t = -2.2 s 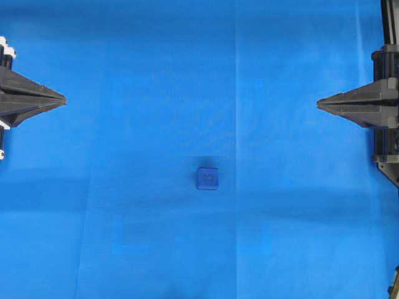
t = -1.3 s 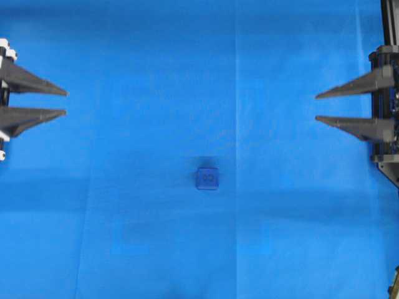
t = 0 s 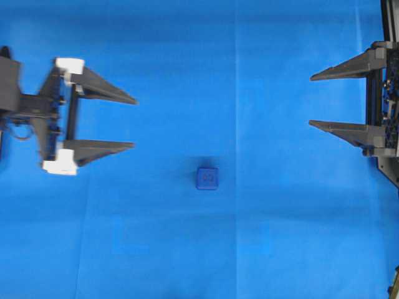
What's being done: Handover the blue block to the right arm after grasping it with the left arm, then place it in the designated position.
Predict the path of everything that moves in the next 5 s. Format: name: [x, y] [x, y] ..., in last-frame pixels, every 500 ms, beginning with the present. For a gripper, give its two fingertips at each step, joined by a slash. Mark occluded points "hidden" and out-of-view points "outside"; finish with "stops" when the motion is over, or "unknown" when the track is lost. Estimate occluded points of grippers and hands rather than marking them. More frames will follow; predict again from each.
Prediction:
robot's left gripper: [138, 97]/[132, 151] [214, 118]/[208, 173] [236, 125]/[232, 178] [231, 136]/[229, 186] [215, 146]/[213, 193] [215, 145]/[213, 193] [215, 145]/[214, 193] [215, 147]/[213, 194] [215, 155]/[216, 197] [211, 163]/[212, 202] [212, 169]/[213, 197]
robot's right gripper: [315, 128]/[314, 72] [314, 128]/[312, 73] [312, 128]/[311, 73] [312, 129]/[310, 73] [311, 129]/[310, 74] [311, 129]/[310, 74] [311, 129]/[309, 74] [310, 129]/[309, 74] [306, 131]/[305, 77] stops

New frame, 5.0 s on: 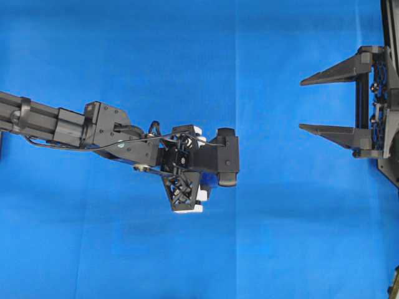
blue block: [208, 178] [208, 178] [208, 177] [207, 170] [204, 163] [204, 161] [204, 160] [203, 160] [198, 152] [186, 138] [178, 129]
robot's left gripper: [212, 169]/[213, 196] [211, 172]/[212, 193] [211, 173]/[212, 195] [213, 165]/[214, 189] [210, 155]/[210, 182] [210, 153]/[210, 180] [211, 153]/[211, 180] [210, 153]/[211, 180] [207, 144]/[207, 172] [191, 120]/[189, 149] [188, 119]/[185, 148]

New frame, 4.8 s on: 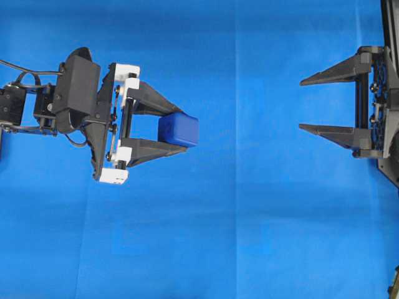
robot's right gripper: [303, 131]/[302, 78] [303, 132]/[302, 78] [304, 135]/[303, 80] [303, 139]/[305, 89] [305, 145]/[314, 114] [305, 148]/[314, 118] [305, 148]/[313, 119] [305, 149]/[313, 120] [305, 149]/[313, 120] [280, 149]/[283, 120] [223, 149]/[213, 120]

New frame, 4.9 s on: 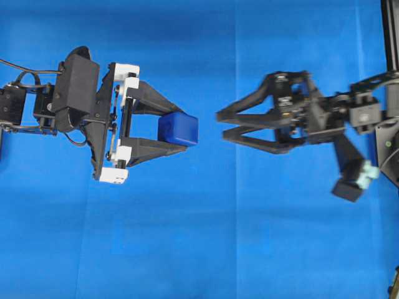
blue block: [178, 129] [178, 129] [178, 130] [178, 128] [178, 129] [185, 128] [218, 124] [258, 117] [259, 118] [261, 117] [263, 116]
robot's left gripper: [187, 119]/[185, 148] [187, 118]/[185, 147] [187, 118]/[184, 147] [187, 117]/[184, 146] [188, 109]/[184, 154] [188, 100]/[185, 155] [184, 99]/[180, 154] [178, 99]/[173, 154] stops
robot's right gripper: [229, 148]/[221, 119] [181, 149]/[164, 121] [176, 150]/[159, 123] [174, 139]/[163, 123] [174, 138]/[163, 122] [176, 138]/[164, 122] [216, 131]/[208, 114] [253, 125]/[247, 108] [252, 128]/[246, 108] [252, 138]/[247, 106] [255, 136]/[252, 104]

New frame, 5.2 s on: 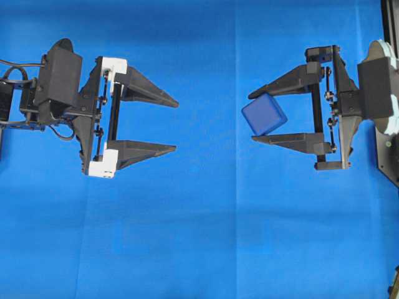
blue block: [264, 115] [264, 114] [264, 114] [267, 115] [277, 122] [279, 127] [262, 143] [245, 159] [221, 169] [203, 175] [200, 177]
robot's right gripper: [255, 135]/[253, 103] [255, 134]/[253, 103] [255, 134]/[253, 103] [256, 134]/[254, 103] [268, 142]/[270, 113] [272, 143]/[273, 114] [271, 143]/[272, 115] [241, 173]/[239, 147] [212, 186]/[210, 163] [194, 193]/[194, 172] [193, 194]/[193, 173]

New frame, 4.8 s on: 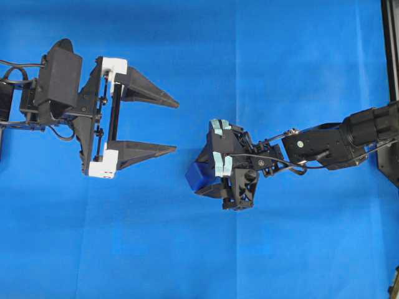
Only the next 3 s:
blue block: [200, 176] [199, 177] [219, 174] stops
robot's right gripper: [194, 194]/[194, 173] [192, 195]/[192, 172] [191, 199]/[192, 163] [199, 192]/[199, 151] [236, 163]/[237, 113] [256, 155]/[256, 104] [258, 157]/[257, 106]

